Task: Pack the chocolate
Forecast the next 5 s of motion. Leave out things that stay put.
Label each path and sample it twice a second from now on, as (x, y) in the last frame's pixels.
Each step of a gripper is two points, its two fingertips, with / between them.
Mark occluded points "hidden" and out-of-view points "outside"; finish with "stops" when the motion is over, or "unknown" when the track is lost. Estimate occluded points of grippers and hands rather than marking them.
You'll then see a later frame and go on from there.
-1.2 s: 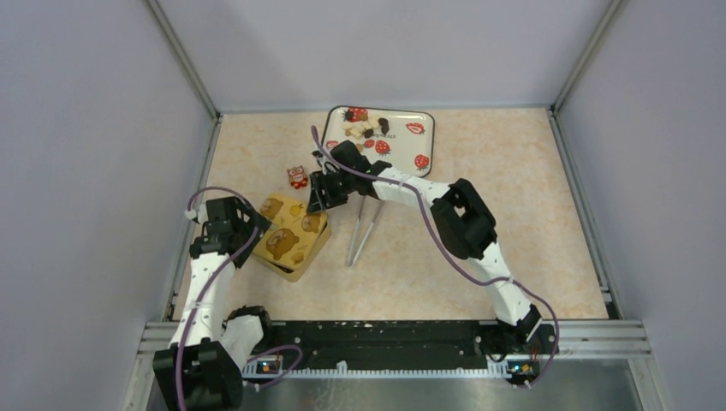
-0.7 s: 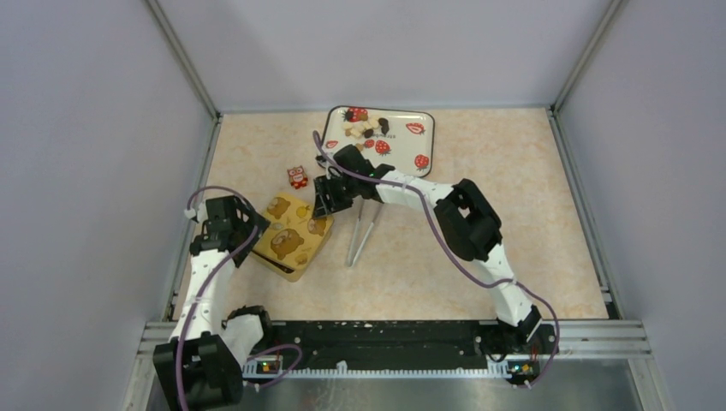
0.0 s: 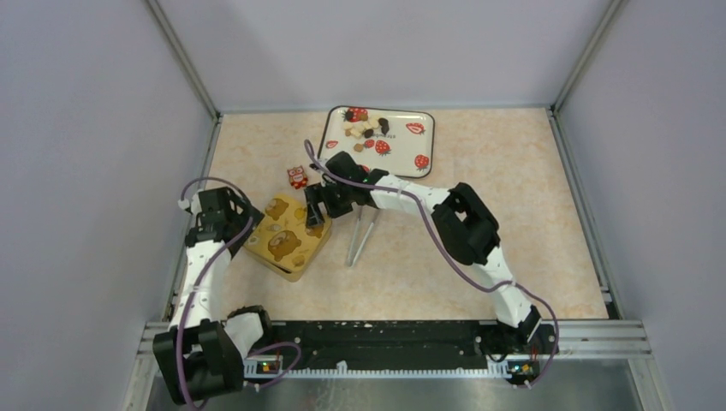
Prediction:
robot's left gripper: (239, 245)/(258, 219) (228, 240)/(248, 214) (223, 228)/(240, 201) (236, 227)/(251, 201) (238, 227)/(253, 202) (232, 224)/(247, 198) (217, 227)/(234, 199) (248, 254)/(262, 226) (254, 255)/(268, 228) (253, 258)/(267, 230) (251, 248)/(265, 220)
robot's right gripper: (307, 226)/(326, 218) (314, 203)/(338, 192) (335, 251)/(352, 235) (322, 254)/(338, 238) (312, 254)/(328, 238) (321, 257)/(338, 238) (303, 210)/(323, 194) (294, 216)/(314, 203) (291, 223)/(310, 211) (290, 226)/(308, 213) (286, 233)/(304, 218)

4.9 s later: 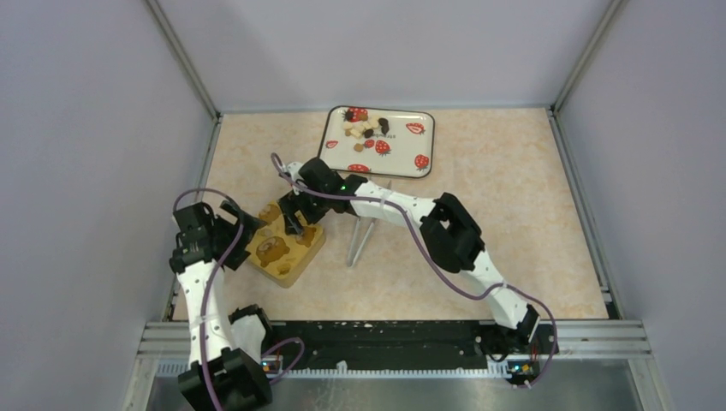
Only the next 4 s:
robot's left gripper: (250, 251)/(264, 223) (256, 245)/(268, 218) (251, 246)/(263, 219) (249, 245)/(261, 218) (255, 231)/(266, 204) (272, 200)/(288, 177) (274, 192)/(293, 170) (240, 170)/(260, 146) (240, 195)/(262, 172)
robot's right gripper: (286, 233)/(304, 218) (289, 234)/(307, 218) (288, 222)/(307, 205) (287, 238)/(303, 225) (288, 219)/(306, 205) (326, 230)/(346, 218) (325, 214)/(347, 202) (285, 232)/(304, 220) (300, 208)/(325, 194)

